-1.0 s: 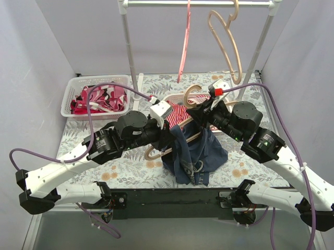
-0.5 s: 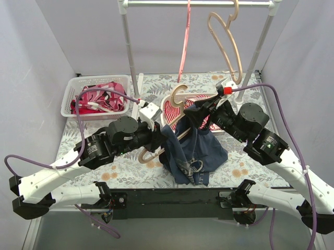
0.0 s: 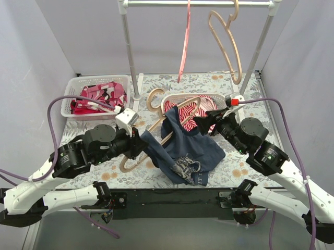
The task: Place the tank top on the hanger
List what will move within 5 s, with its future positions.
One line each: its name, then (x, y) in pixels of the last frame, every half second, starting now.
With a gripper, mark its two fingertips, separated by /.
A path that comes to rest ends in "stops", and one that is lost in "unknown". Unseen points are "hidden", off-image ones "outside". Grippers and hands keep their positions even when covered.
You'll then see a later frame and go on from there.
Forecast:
navy blue tank top: (185, 149) (163, 139) (142, 127) (132, 115) (127, 107) (135, 115) (139, 117) (135, 112) (137, 103) (139, 93) (140, 91)
beige plastic hanger: (159, 128) (134, 111) (114, 94) (112, 81) (116, 75) (130, 90) (137, 94) (130, 78) (131, 59) (135, 44) (138, 42)
robot's left gripper: (147, 141)/(149, 143) (122, 127)/(124, 128) (107, 110)/(110, 111) (105, 96)/(108, 96) (109, 95)/(112, 96) (124, 111)/(127, 112) (131, 108)/(134, 109) (122, 89)/(125, 89) (126, 70)/(129, 70) (130, 55)/(133, 56) (132, 52)/(135, 52)
robot's right gripper: (193, 117)/(205, 112) (185, 141)/(196, 135) (175, 146)/(185, 141) (141, 151)/(149, 144) (126, 126)/(135, 121) (136, 124)/(145, 120) (139, 131)/(148, 127) (147, 130)/(156, 126) (153, 126)/(163, 121) (158, 127)/(168, 122) (158, 130)/(168, 125)

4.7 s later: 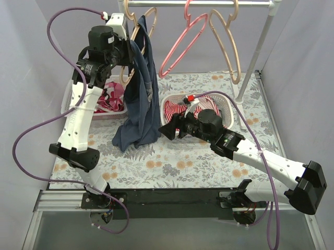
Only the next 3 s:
beige plastic hanger: (137, 44) (138, 41) (139, 38) (140, 37) (140, 39) (139, 41) (138, 42)
robot's left gripper: (131, 53)/(134, 54) (132, 52)/(135, 52) (133, 49)/(135, 50) (136, 50)/(138, 51) (126, 48)/(144, 49) (113, 54)/(136, 54) (141, 110)/(158, 112)
robot's right gripper: (159, 128)/(168, 123) (158, 131)/(168, 125) (158, 132)/(168, 126) (160, 134)/(170, 129) (161, 133)/(170, 128) (164, 133)/(175, 127) (177, 131)/(189, 126)

